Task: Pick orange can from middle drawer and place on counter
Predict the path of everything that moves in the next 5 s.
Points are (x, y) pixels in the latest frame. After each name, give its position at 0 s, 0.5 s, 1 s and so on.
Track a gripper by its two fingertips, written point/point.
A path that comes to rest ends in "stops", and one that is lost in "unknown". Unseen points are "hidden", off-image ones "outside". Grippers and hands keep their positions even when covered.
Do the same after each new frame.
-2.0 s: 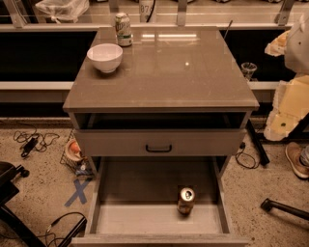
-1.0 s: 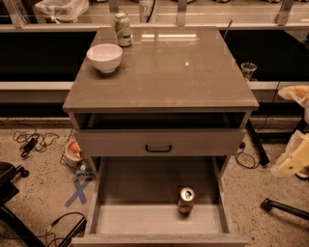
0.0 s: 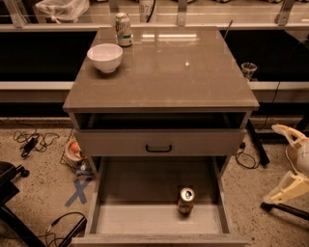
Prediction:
orange can: (186, 201) (186, 201) (186, 201) (186, 201) (186, 201) (186, 201) (186, 201) (186, 201) (185, 200) (181, 190) (174, 164)
white gripper with yellow fingers: (272, 127)/(264, 200) (267, 133)/(259, 203) (251, 143)/(244, 208) (231, 156)/(224, 214) (211, 169)/(205, 220) (200, 172)/(195, 221) (193, 174)/(188, 220) (184, 181)/(181, 211) (181, 184)/(178, 205) (177, 174)/(173, 193) (171, 144)/(165, 164)

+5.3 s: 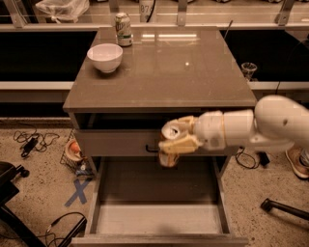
orange can: (169, 146) (172, 104) (176, 87) (175, 81) (175, 62) (176, 60) (180, 53) (180, 39) (180, 36) (180, 39) (181, 44)
white gripper with yellow fingers: (167, 124)/(159, 145) (167, 83)/(159, 99) (170, 67)/(163, 80) (168, 61)/(162, 73) (168, 43)/(163, 52) (169, 42)/(164, 51) (174, 37)/(169, 43) (175, 23)/(170, 29) (176, 20)/(171, 27) (176, 24)/(171, 31) (176, 29)/(171, 36)

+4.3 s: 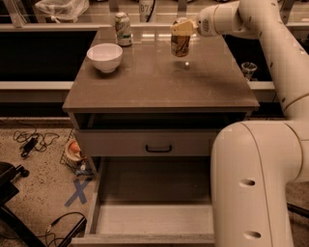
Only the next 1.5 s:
orange can: (180, 38) (180, 42) (181, 47) (181, 50)
white gripper with yellow fingers: (176, 22)/(170, 29) (176, 28)/(171, 35) (176, 33)/(172, 40) (177, 37)/(172, 44)

